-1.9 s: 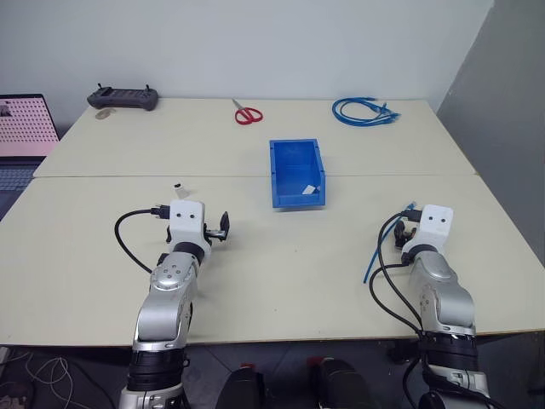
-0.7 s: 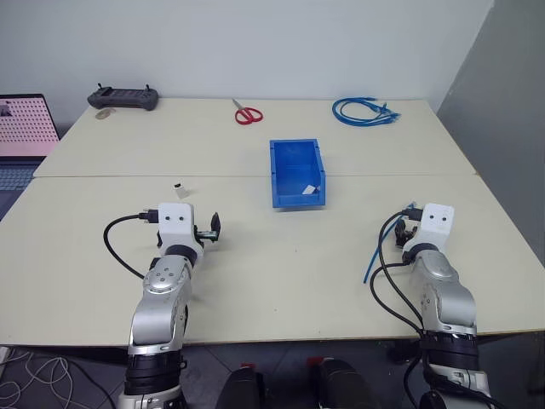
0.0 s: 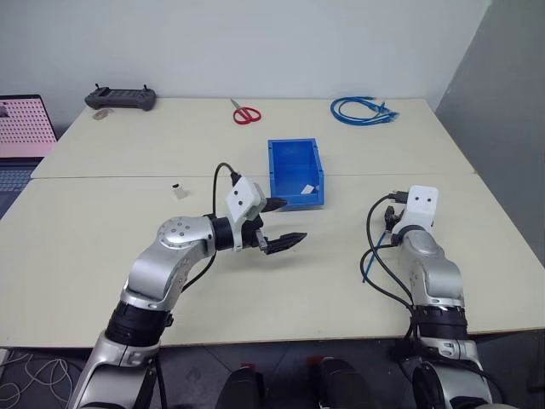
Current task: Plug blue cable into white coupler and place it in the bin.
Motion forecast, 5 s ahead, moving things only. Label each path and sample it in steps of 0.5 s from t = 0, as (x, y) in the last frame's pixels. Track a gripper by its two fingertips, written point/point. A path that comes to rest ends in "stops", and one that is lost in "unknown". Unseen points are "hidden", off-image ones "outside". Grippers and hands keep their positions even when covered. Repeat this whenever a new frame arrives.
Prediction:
short blue network cable: (382, 239) (381, 239) (347, 250) (313, 260) (310, 270) (310, 272) (309, 273) (323, 243) (336, 206) (341, 210) (345, 213)
left gripper: (288, 202)/(307, 234) (295, 207)/(310, 240) (260, 236)/(283, 264) (225, 266)/(257, 288) (208, 279)/(242, 298) (243, 266)/(252, 300) (253, 272)/(253, 291) (276, 261)/(278, 267) (293, 240)/(297, 243) (300, 242)/(303, 246) (307, 245)/(309, 248)
right gripper: (390, 207)/(418, 210) (389, 210)/(395, 210) (338, 236)/(341, 233) (286, 261)/(288, 256) (278, 275)/(281, 255) (306, 274)/(315, 250) (322, 265)/(335, 244) (318, 277)/(325, 261) (308, 264)/(312, 254) (300, 250)/(303, 244) (293, 236)/(295, 233)

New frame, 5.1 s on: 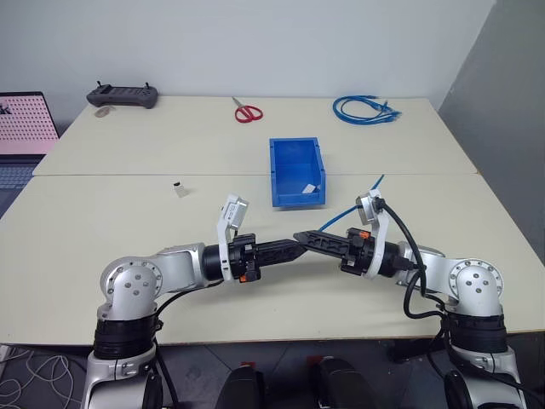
short blue network cable: (345, 213) (350, 211) (359, 199) (370, 186) (376, 184) (380, 183) (379, 184) (378, 179) (352, 187) (324, 181) (313, 192)
white coupler: (181, 190) (181, 190) (181, 190) (185, 187) hidden hidden hidden (266, 258) (286, 261) stops
left gripper: (307, 245)/(309, 248) (311, 251)/(313, 254) (263, 289)/(273, 311) (163, 227)/(208, 223) (168, 194)/(205, 193) (173, 190)/(191, 190) (173, 191)/(187, 191) (261, 256)/(267, 267) (284, 256)/(286, 269) stops
right gripper: (293, 236)/(295, 233) (298, 240)/(300, 238) (310, 223)/(312, 222) (318, 211)/(319, 209) (320, 210)/(322, 209) (323, 210)/(324, 208) (322, 210)/(324, 208) (321, 206)/(323, 204) (306, 236)/(307, 231) (277, 245)/(278, 239) (274, 254)/(275, 246)

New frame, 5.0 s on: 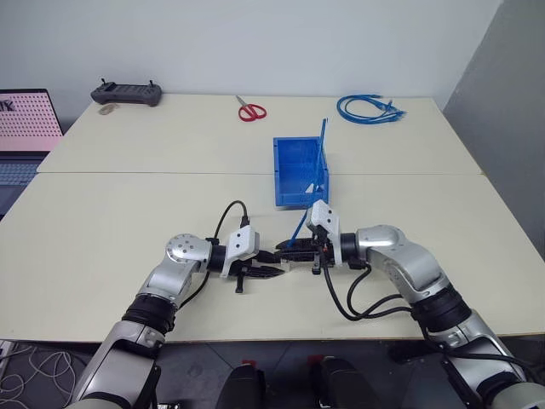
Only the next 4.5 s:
short blue network cable: (313, 192) (307, 193) (304, 193) (296, 196) (295, 199) (291, 202) (292, 203) (301, 187) (337, 123) (344, 119)
white coupler: (284, 264) (284, 265) (284, 265) (283, 266) (280, 268) (280, 270) (280, 272) (282, 256) (291, 189) (307, 176)
left gripper: (283, 259)/(285, 272) (282, 259)/(285, 272) (282, 259)/(285, 272) (281, 260)/(284, 273) (278, 262)/(282, 275) (278, 264)/(281, 279) (273, 263)/(280, 289) (256, 249)/(270, 281) (245, 218)/(274, 238) (261, 196)/(292, 214)
right gripper: (274, 254)/(275, 246) (271, 254)/(272, 247) (273, 256)/(274, 248) (271, 260)/(272, 252) (268, 262)/(270, 255) (267, 264)/(269, 257) (268, 266)/(269, 258) (271, 247)/(272, 240) (288, 169)/(289, 165) (307, 141)/(309, 137)

